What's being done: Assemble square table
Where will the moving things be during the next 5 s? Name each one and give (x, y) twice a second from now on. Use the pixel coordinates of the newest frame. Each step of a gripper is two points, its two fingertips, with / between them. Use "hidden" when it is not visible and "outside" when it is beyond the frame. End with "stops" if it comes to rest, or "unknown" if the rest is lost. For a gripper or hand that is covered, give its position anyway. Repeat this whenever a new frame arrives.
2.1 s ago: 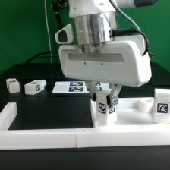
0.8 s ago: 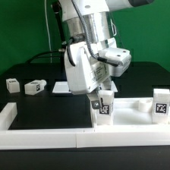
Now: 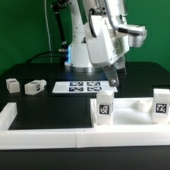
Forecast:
white table leg with tags: (161, 109) (161, 109) (161, 109) (161, 109) (161, 109) (161, 109) (161, 109) (160, 108) (160, 108) (159, 104) (147, 99)
white square tabletop: (129, 117) (129, 117) (129, 117) (129, 117) (129, 117) (129, 117) (129, 117) (129, 116) (129, 116) (126, 114) (114, 112)
gripper: (121, 77)/(116, 84) (122, 78)/(117, 85) (123, 77)/(123, 84) (120, 81)/(121, 88) (116, 97)/(119, 107) (127, 104)/(130, 112) (126, 104)/(129, 111) (127, 107)/(127, 108) (127, 107)/(127, 108) (121, 106)/(122, 106) (99, 104)/(100, 105)

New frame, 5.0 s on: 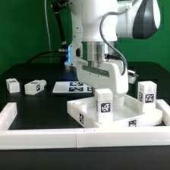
white table leg with tags: (104, 108) (111, 106) (119, 103) (127, 99) (136, 95) (142, 92) hidden hidden hidden hidden hidden
white table leg with tags: (147, 99) (138, 94) (130, 90) (120, 88) (110, 87) (100, 87) (87, 90) (78, 93) (78, 93) (80, 92) (87, 92)
white square tabletop: (114, 112) (107, 111) (102, 110) (104, 109) (106, 109) (107, 109) (107, 111) (108, 113) (108, 113) (110, 113) (116, 113)
gripper: (99, 104)/(100, 105) (78, 105)/(79, 105) (75, 105)/(77, 106) (69, 107)/(71, 107) (82, 116)/(84, 115) (72, 115)/(73, 114) (77, 116)/(77, 115) (104, 126)/(103, 125) (104, 126)/(103, 125) (103, 126)/(102, 125) (114, 124)/(114, 123)

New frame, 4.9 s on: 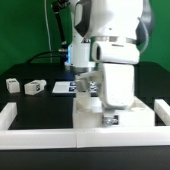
white table leg with tags: (83, 92) (98, 93) (101, 93) stops
white square tabletop: (112, 112) (127, 115) (129, 117) stops
gripper: (108, 125)/(107, 124) (130, 126)/(129, 125) (130, 129)/(126, 123) (130, 130)/(124, 122) (130, 130)/(124, 122) (126, 97)/(124, 91) (121, 99)/(123, 93) (76, 80)/(91, 75) (72, 79)/(94, 77) (31, 72)/(59, 71) (29, 75)/(56, 75)

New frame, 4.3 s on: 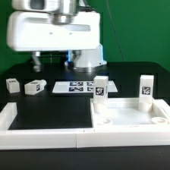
gripper: (43, 72)/(69, 70) (33, 72)/(61, 72) (19, 78)/(41, 79) (18, 79)/(37, 80) (22, 77)/(39, 77) (25, 78)/(41, 78) (25, 81)/(40, 82) (27, 86)/(42, 87) (27, 87)/(41, 88) (30, 87)/(37, 87) (30, 87)/(37, 87)

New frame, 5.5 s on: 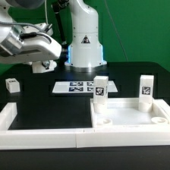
white table leg with tags: (44, 66) (47, 59) (50, 51) (80, 47) (118, 45) (128, 54) (146, 67) (161, 86) (163, 93) (161, 98) (162, 100)
gripper: (37, 66)/(45, 65) (36, 61)/(46, 60) (45, 46)/(57, 44) (69, 39)/(83, 38) (112, 38)/(127, 35) (134, 52)/(150, 50) (140, 58)/(155, 57) (155, 77)/outside (160, 84)/outside (157, 88)/outside (156, 90)/outside

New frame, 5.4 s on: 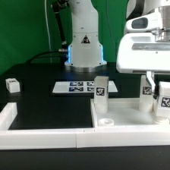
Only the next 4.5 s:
white table leg with tags: (165, 103) (165, 104) (165, 104) (165, 104) (165, 104) (165, 104) (164, 104) (163, 104) (161, 104) (159, 104)
gripper: (160, 94)/outside (152, 94)/outside (151, 94)/outside (151, 93)/outside (147, 79)/outside (139, 75)/outside (149, 87)/outside (152, 94)/outside (156, 94)/outside (152, 93)/(164, 97)

